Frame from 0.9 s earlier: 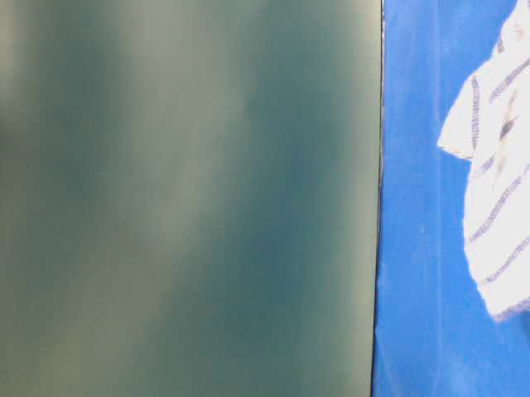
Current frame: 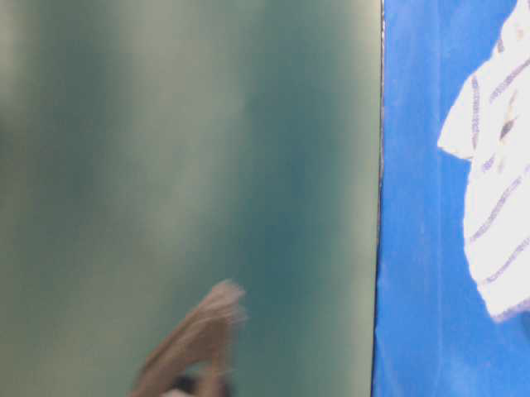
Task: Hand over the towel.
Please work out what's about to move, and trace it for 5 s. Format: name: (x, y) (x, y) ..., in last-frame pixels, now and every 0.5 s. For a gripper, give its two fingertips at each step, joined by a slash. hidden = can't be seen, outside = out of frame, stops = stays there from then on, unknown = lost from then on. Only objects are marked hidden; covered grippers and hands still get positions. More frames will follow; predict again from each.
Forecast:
white towel with blue stripes: (503, 172) (503, 172) (505, 134) (395, 143) (284, 153) (219, 157) (226, 165) (232, 183) (241, 256) (241, 244) (238, 205)
left gripper: (235, 286)/(243, 313) (528, 235)/(508, 226) (528, 243)/(528, 223) (386, 225)/(389, 216) (241, 206)/(246, 208) (152, 195)/(159, 203) (153, 196)/(159, 204) (154, 197)/(159, 205) (143, 203)/(150, 210) (135, 193)/(143, 203) (136, 198)/(139, 211)
right gripper: outside outside outside outside outside outside outside (206, 135)/(199, 130) (241, 244)/(232, 235) (237, 236)/(228, 226) (244, 202)/(236, 194)

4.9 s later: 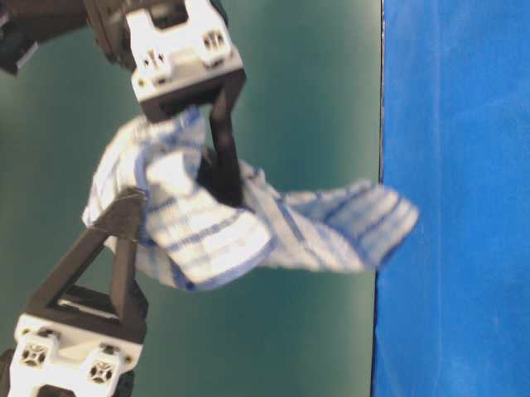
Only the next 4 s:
white towel with blue stripes: (230, 210) (268, 185) (306, 161) (344, 136) (390, 167) (436, 199) (482, 231) (484, 233) (484, 235)
left gripper: (139, 190)/(144, 203) (122, 228)/(118, 243) (105, 266)/(91, 282) (88, 304)/(65, 322) stops
right gripper: (235, 207)/(227, 198) (281, 181)/(273, 175) (328, 155)/(318, 151) (374, 129)/(364, 128) (383, 143)/(375, 139) (392, 157)/(385, 150) (401, 172)/(396, 162) (273, 126)/(266, 125) (164, 88)/(155, 93)

